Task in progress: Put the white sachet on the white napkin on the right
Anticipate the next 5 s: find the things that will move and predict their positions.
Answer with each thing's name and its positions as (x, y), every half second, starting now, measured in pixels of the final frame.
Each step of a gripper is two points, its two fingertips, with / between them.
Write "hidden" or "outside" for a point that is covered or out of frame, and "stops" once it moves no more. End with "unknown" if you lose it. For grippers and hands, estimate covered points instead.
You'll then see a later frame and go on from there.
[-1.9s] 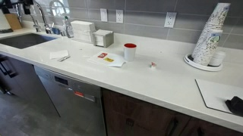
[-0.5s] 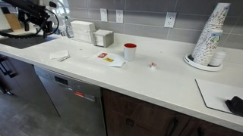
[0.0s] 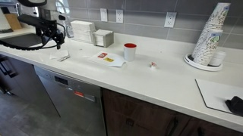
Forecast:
gripper: (59, 49)/(45, 45) (60, 49)/(48, 46) (60, 52)/(51, 51) (62, 58)/(53, 57) (64, 59)/(57, 58) (64, 60)/(61, 60) (65, 59)/(65, 59) (68, 56)/(65, 56) (68, 55)/(59, 55) (69, 59)/(58, 58) (69, 61)/(59, 60)

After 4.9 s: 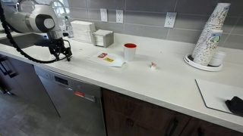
white sachet: (67, 59) (66, 58) (68, 53) (70, 48) (78, 41) (89, 35) (96, 37) (101, 44) (109, 50) (114, 53) (118, 56)
gripper: (69, 61)/(59, 60) (67, 60)/(61, 60) (64, 59)/(64, 59) (67, 54)/(67, 53) (84, 41)/(84, 41) (91, 38)/(91, 38) (94, 40)/(94, 40) (102, 49)/(102, 49) (110, 55)/(110, 55) (116, 59)/(116, 59) (119, 57)/(118, 58)

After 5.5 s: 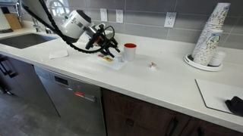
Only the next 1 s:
gripper: (120, 52)/(114, 57) (108, 46)/(98, 51) (91, 41)/(78, 42)

